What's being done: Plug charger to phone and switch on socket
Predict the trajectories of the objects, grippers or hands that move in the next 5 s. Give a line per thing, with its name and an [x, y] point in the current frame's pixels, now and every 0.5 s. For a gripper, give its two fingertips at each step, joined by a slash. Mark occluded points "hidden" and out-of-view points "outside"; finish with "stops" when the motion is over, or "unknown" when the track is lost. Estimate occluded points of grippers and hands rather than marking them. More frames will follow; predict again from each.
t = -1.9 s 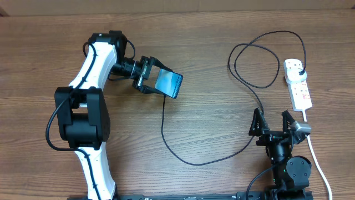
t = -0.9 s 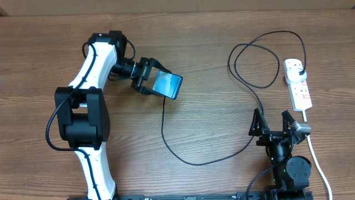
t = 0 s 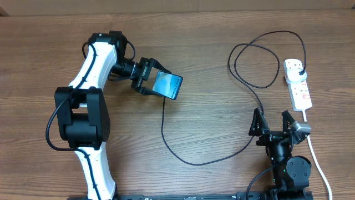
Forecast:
blue Galaxy smartphone: [168, 85] [168, 86] [169, 85] [170, 84] [170, 82] [170, 83] [170, 84] [168, 85] [162, 88] [159, 91] [159, 91]
robot's left gripper: [163, 92]/[170, 74] [164, 93]/[170, 74] [165, 92]/[171, 73] [165, 91]/[171, 72] [167, 89]/[172, 70] [166, 91]/[171, 71] [165, 91]/[171, 72] [163, 93]/[170, 74] [153, 98]/[161, 81] stops
robot's right gripper: [257, 110]/[283, 112] [257, 110]/[283, 112] [257, 110]/[283, 112] [254, 111]/[277, 113] [252, 114]/[274, 118] [249, 105]/[271, 109] [237, 101]/[259, 107] [238, 84]/[256, 96] [194, 84]/[208, 91] [174, 89]/[182, 94] [165, 91]/[170, 94]

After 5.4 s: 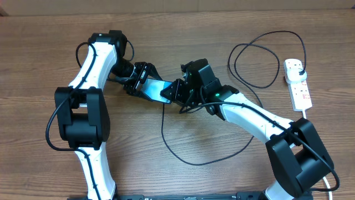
blue Galaxy smartphone: [159, 91] [159, 88] [170, 76] [189, 53] [189, 46] [184, 46] [183, 48] [183, 49] [182, 49] [180, 50] [177, 51]
robot's left gripper: [153, 98]/[160, 81] [153, 98]/[160, 80] [156, 96]/[165, 71] [168, 61]/[173, 40] [172, 50]/[174, 38] [175, 49]/[177, 42] [177, 49]/[178, 43] [177, 48]/[178, 44] [177, 48]/[178, 44] stops
robot's right gripper: [162, 93]/[165, 95] [164, 93]/[164, 93] [172, 84]/[172, 84] [200, 52]/[200, 52] [189, 50]/[189, 50] [187, 52]/[187, 52] [186, 52]/[186, 52] [185, 53]/[185, 53] [184, 53]/[184, 53] [182, 53]/[182, 55] [185, 52]/[186, 64]

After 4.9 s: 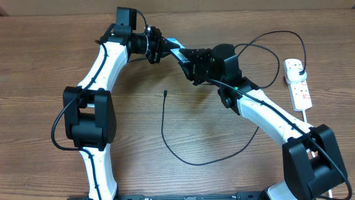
blue Galaxy smartphone: [177, 52] [156, 51] [126, 43] [118, 40] [118, 40] [124, 42] stops
robot's left gripper: [178, 47]/[178, 46] [154, 46]/[154, 46] [125, 36]/[125, 36] [110, 32]/[110, 32] [121, 34]/[121, 34] [125, 35]/[125, 35] stops
robot's right gripper: [182, 52]/[182, 62] [207, 67]/[215, 77] [188, 79]/[197, 83] [173, 85]/[182, 87] [163, 96]/[171, 97] [161, 94]/[169, 96] [160, 93]/[168, 95] [162, 94]/[168, 96] [162, 95]/[169, 96] stops

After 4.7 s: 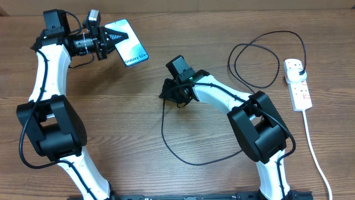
blue Galaxy smartphone: [126, 43] [126, 43] [126, 43] [130, 44] [140, 45] [146, 47] [152, 49] [156, 51] stops
black charger cable plug: [165, 93] [165, 93] [165, 94] [174, 86] [177, 84] [172, 83] [168, 81] stops
robot's left gripper: [127, 36]/[127, 36] [127, 36]/[127, 36] [127, 37]/[127, 37] [132, 37]/[132, 37] [141, 38]/[141, 38] [151, 41]/[151, 41] [158, 43]/[158, 43] stops
robot's right gripper: [164, 96]/[168, 97] [163, 98]/[167, 99] [166, 99]/[166, 99] [172, 88]/[172, 88] [176, 97]/[176, 97] [167, 98]/[167, 98] [166, 91]/[166, 91] stops

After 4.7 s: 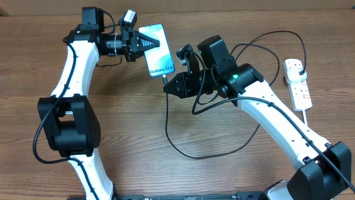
blue Galaxy smartphone: [156, 51] [158, 51] [159, 51] [159, 51] [159, 51] [159, 52] [160, 58] [155, 78] [154, 87] [155, 92] [155, 95]
black charger cable plug: [165, 80] [166, 80] [166, 80] [166, 80] [166, 79] [166, 80] [166, 87] [158, 105] [156, 113] [155, 116] [156, 118]
robot's left gripper: [159, 43]/[159, 43] [159, 43]/[159, 43] [161, 44]/[161, 44] [161, 44]/[161, 43] [161, 43]/[161, 43] [161, 44]/[161, 44] [161, 53]/[161, 53] [156, 73]/[156, 73] [157, 85]/[158, 85] [157, 90]/[157, 90] [156, 92]/[160, 89]
robot's right gripper: [166, 89]/[166, 89] [166, 89]/[166, 89] [167, 89]/[167, 89] [167, 87]/[167, 87] [167, 85]/[167, 85] [167, 86]/[168, 86] [171, 90]/[181, 90] [183, 88]/[197, 89] [185, 89]/[199, 90] stops

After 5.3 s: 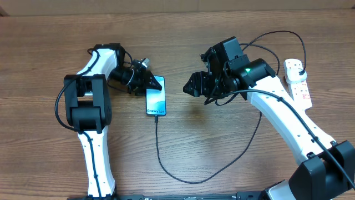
robot's left gripper: [155, 92]/[161, 88] [147, 90]/[157, 85] [143, 89]/[154, 84] [128, 85]/[143, 82] [109, 58]/[135, 54] stops
robot's right gripper: [186, 90]/[200, 91] [186, 90]/[200, 91] [186, 92]/[200, 93] [206, 88]/[218, 90] [297, 70]/[305, 79] [334, 81]/[339, 93] [340, 84]/[344, 95] [339, 84]/[344, 95] [340, 83]/[344, 95] [340, 83]/[344, 94] [339, 78]/[342, 88]

